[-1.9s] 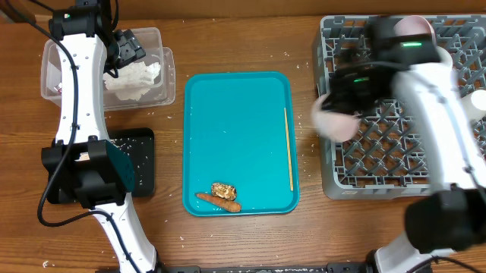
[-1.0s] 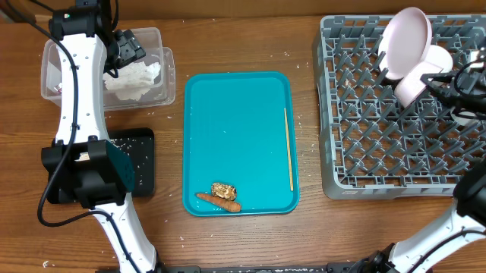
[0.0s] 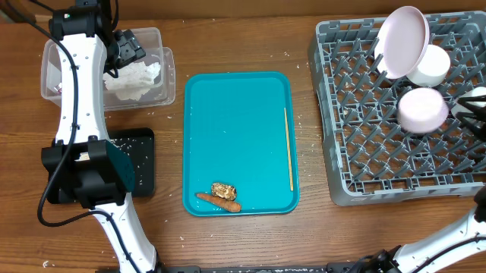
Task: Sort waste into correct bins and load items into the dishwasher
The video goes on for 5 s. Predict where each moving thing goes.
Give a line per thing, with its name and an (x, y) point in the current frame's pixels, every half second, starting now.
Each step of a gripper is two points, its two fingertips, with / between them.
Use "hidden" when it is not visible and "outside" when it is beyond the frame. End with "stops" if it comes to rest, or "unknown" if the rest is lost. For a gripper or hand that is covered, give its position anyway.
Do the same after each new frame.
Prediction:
wooden chopstick: (289, 149) (289, 149) (289, 149) (289, 149) (289, 149) (289, 149) (287, 149) (278, 152) (285, 129) (316, 82) (354, 55)
robot's right gripper: (457, 98)/(456, 111) (477, 90)/outside (413, 43)/(443, 62) (320, 89)/(360, 98) (252, 125)/(290, 119) (255, 143)/(291, 139) (257, 150)/(291, 147) (270, 148)/(281, 147) (278, 142)/(278, 142) (349, 55)/(349, 55) (354, 54)/(354, 54)

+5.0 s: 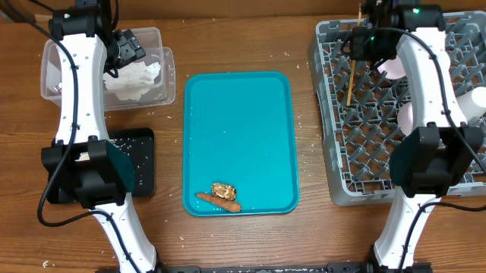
wooden chopstick: (354, 55) (342, 69) hidden hidden hidden hidden hidden hidden hidden hidden hidden
robot's left gripper: (100, 76)/(133, 57) (100, 76)/(133, 57) (100, 76)/(133, 57) (100, 76)/(133, 57) (100, 76)/(133, 57) (100, 76)/(134, 57) (100, 76)/(133, 57) (100, 76)/(133, 57) (149, 91)/(178, 71) (204, 132)/(237, 129) (188, 152)/(226, 152)
robot's right gripper: (354, 54)/(354, 54) (339, 61)/(349, 61) (319, 69)/(353, 74) (240, 133)/(272, 120) (224, 179)/(257, 164) (232, 128)/(270, 124) (355, 43)/(396, 60) (453, 49)/outside stops

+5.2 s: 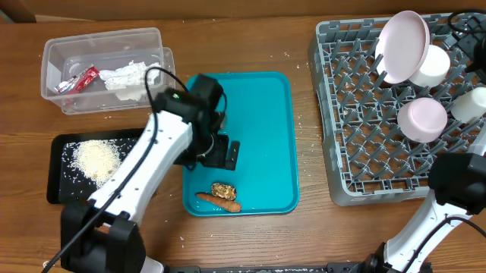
brown speckled food scrap: (223, 191) (223, 191) (223, 191) (223, 191) hidden hidden hidden hidden (193, 152) stops
robot's left gripper: (195, 163)/(233, 166) (197, 171)/(232, 174) (205, 187)/(240, 193) (203, 189)/(237, 195) (206, 188)/(235, 194) (208, 189)/(232, 193) (207, 177)/(233, 181) (166, 149)/(195, 144) (121, 149)/(149, 135) (177, 145)/(212, 143) (170, 151)/(204, 155)

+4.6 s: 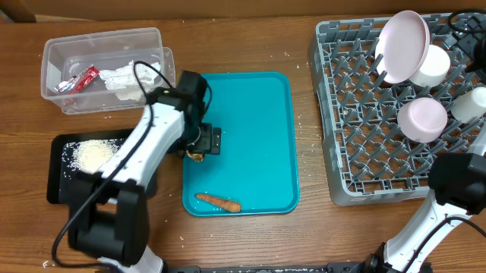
brown speckled food scrap: (193, 152) (195, 153) (196, 154) (197, 155) (198, 157) (202, 162) (205, 164) (207, 165) (208, 166) (210, 168) (209, 164)
robot's left gripper: (177, 149)/(213, 149) (172, 150)/(206, 156) (181, 148)/(212, 156) (182, 151)/(213, 160) (186, 148)/(216, 157) (196, 153)/(225, 159) (195, 166)/(222, 169) (203, 159)/(222, 159) (202, 167)/(220, 167) (206, 164)/(219, 165) (207, 159)/(218, 158)

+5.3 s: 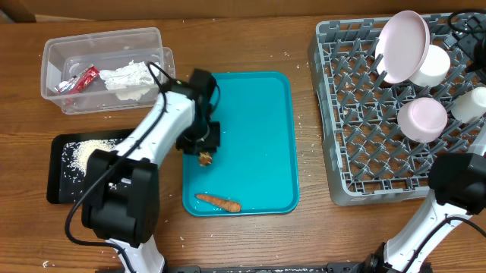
brown speckled food scrap: (205, 156) (149, 133) (104, 148) (105, 157) hidden (106, 155) stops
carrot: (219, 202) (219, 202) (219, 202) (219, 202) (219, 202) (219, 202) (221, 201) (222, 199) (224, 197) (225, 194) (219, 189)
robot's left gripper: (199, 153)/(211, 152) (139, 132)/(152, 127) (95, 154)/(108, 145) (105, 163)/(121, 152) (187, 152)/(211, 151) (202, 191)/(228, 193) (204, 205)/(239, 200) (207, 206)/(237, 199) (209, 196)/(233, 189) (216, 188)/(229, 184) (210, 180)/(212, 180)

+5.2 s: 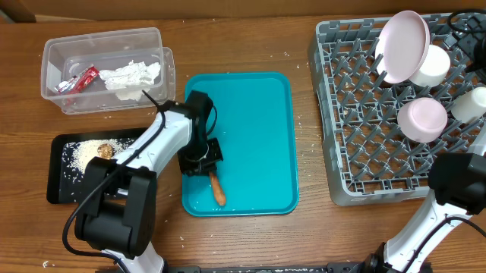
carrot: (216, 186) (162, 150) (138, 148) (122, 154) (109, 159) (111, 159) (112, 159) (112, 162) (110, 167) stops
robot's left gripper: (211, 173)/(213, 172) (160, 138)/(162, 137) (96, 140)/(98, 139) (96, 156)/(99, 152) (93, 151)/(97, 145) (93, 154)/(102, 143) (93, 149)/(101, 140) (95, 159)/(99, 154) (84, 170)/(92, 163) (76, 159)/(87, 149) (99, 168)/(99, 168)

